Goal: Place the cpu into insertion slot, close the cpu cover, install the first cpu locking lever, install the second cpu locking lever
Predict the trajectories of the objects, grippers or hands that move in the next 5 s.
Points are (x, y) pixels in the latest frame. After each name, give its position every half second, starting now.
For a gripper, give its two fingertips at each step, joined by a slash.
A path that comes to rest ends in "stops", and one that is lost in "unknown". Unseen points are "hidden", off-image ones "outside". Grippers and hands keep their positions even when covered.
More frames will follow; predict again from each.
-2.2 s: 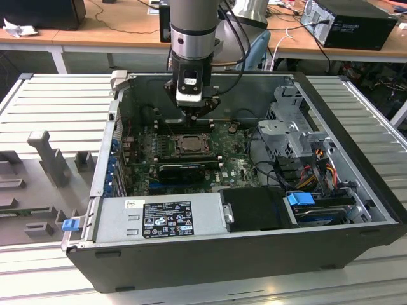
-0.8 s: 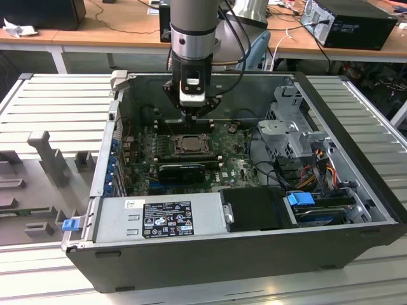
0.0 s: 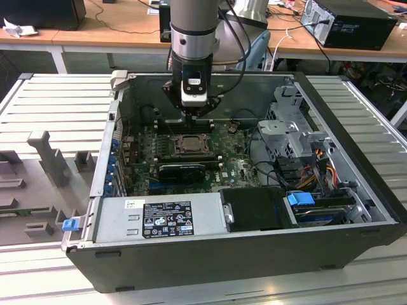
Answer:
gripper: (190, 127)/(190, 127) (190, 127)/(190, 127) (189, 127)/(189, 127) (189, 127)/(189, 127) (189, 127)/(189, 127) (187, 127)/(187, 127) (186, 127)/(186, 127) (185, 127)/(185, 127) (184, 127)/(184, 127) (179, 127)/(179, 127) (179, 127)/(178, 127)

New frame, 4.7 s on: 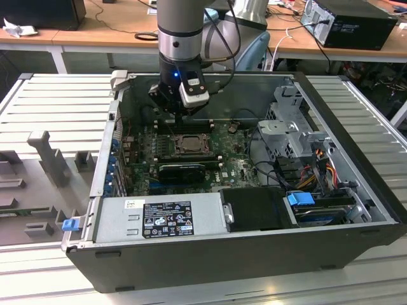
gripper: (179, 127)/(179, 127) (179, 127)/(178, 127) (174, 128)/(174, 128) (162, 127)/(162, 127) (159, 127)/(159, 127) (157, 125)/(157, 125) (157, 123)/(157, 123) (158, 122)/(158, 122) (162, 122)/(162, 122) (164, 122)/(164, 122) (166, 122)/(165, 122)

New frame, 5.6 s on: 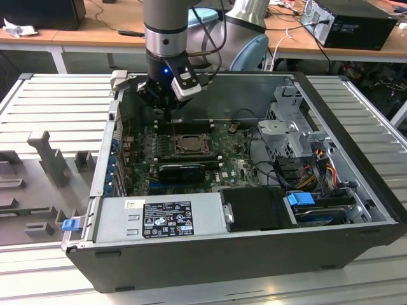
metal CPU locking lever: (174, 126) (175, 126) (180, 127) (188, 129) stops
gripper: (168, 122)/(167, 122) (170, 122)/(169, 122) (171, 122)/(171, 122) (173, 122)/(173, 122) (175, 122)/(174, 122) (176, 122)/(175, 122) (177, 121)/(176, 121) (178, 121)/(178, 121) stops

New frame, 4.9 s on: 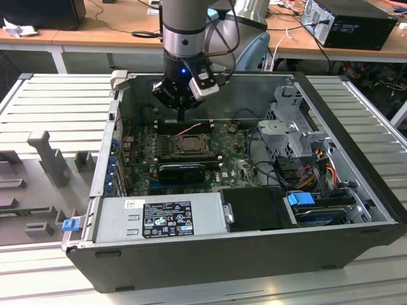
gripper: (181, 121)/(181, 121) (182, 121)/(182, 121) (184, 121)/(183, 121) (185, 121)/(184, 121) (187, 121)/(187, 121) (188, 122)/(188, 122) (189, 122)/(189, 122) (189, 122)/(189, 122) (189, 124)/(189, 124) stops

